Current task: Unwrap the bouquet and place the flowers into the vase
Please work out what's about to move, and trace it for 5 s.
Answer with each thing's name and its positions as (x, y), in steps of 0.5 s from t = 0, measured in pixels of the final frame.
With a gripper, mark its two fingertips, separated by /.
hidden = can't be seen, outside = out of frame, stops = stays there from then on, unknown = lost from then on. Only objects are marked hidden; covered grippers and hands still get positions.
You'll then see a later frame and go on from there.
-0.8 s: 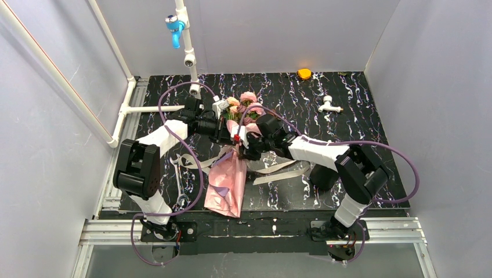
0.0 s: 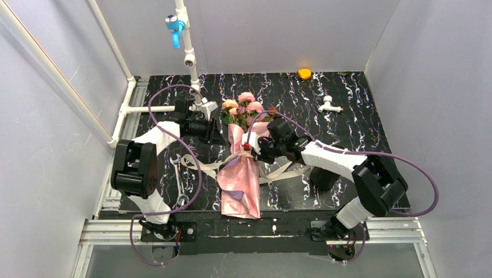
robot's left gripper: (225, 143)/(227, 144) (233, 144)/(237, 148) (237, 149)/(237, 149) (241, 140)/(241, 140) (240, 134)/(240, 134) (231, 134)/(233, 137) (239, 143)/(240, 149) (243, 147)/(244, 152) (243, 137)/(243, 137) stops
robot's right gripper: (254, 159)/(254, 159) (253, 160)/(253, 156) (251, 156)/(252, 150) (246, 151)/(248, 144) (247, 154)/(249, 149) (249, 153)/(252, 147) (247, 138)/(250, 135) (249, 140)/(249, 139) (251, 143)/(252, 143) (248, 136)/(253, 129) (249, 133)/(255, 126)

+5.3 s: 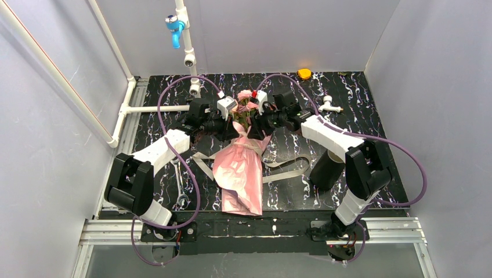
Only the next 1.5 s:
robot's right gripper: (248, 136)/(254, 129) (255, 142)/(257, 140) (250, 132)/(250, 132) (245, 124)/(245, 124)

